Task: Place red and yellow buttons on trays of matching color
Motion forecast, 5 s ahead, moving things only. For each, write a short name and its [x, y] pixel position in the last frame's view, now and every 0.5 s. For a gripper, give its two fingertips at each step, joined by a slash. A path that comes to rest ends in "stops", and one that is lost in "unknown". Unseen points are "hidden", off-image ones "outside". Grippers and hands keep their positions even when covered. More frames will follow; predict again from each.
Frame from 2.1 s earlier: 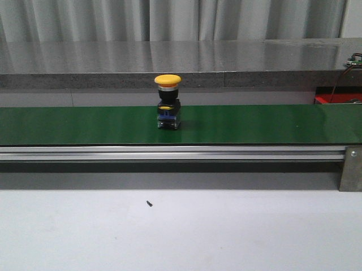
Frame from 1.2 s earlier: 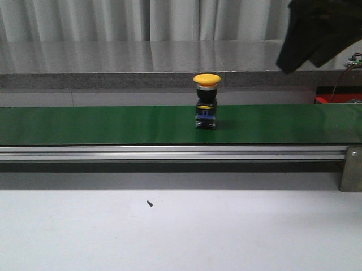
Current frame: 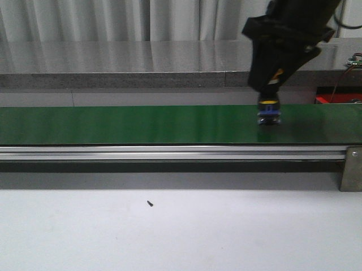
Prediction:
robot's right gripper: [261, 86]/[277, 85] outside outside outside outside outside outside outside stops

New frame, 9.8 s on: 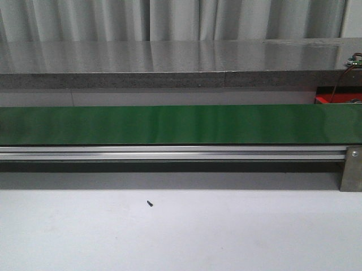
yellow push button: hidden hidden [2, 111] [15, 107] [38, 106] [60, 106] [82, 106] [104, 106] [125, 106] [145, 106] [165, 105]

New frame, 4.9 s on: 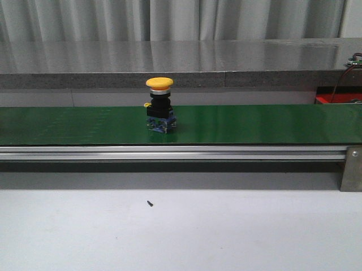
yellow push button: [161, 106] [182, 105] [203, 105] [224, 105] [245, 105] [266, 104] [287, 104] [310, 98] [324, 88] hidden hidden
yellow push button: hidden hidden [3, 113] [12, 104] [29, 103] [47, 103] [67, 103] [87, 103] [107, 103] [126, 103] [145, 102]
robot's right gripper: outside outside outside outside outside outside [312, 78]/[345, 80] [303, 99]/[321, 99] [348, 55]/outside outside outside

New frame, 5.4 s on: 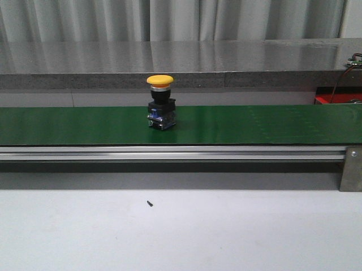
yellow push button: [161, 102] [181, 102] [202, 102] [223, 102] [244, 102] [262, 101] [295, 88] hidden hidden hidden hidden
robot's right gripper: outside outside outside [288, 78]/[313, 77] [252, 90]/[274, 89] [254, 90]/[271, 89] [309, 54]/[328, 54] outside stops

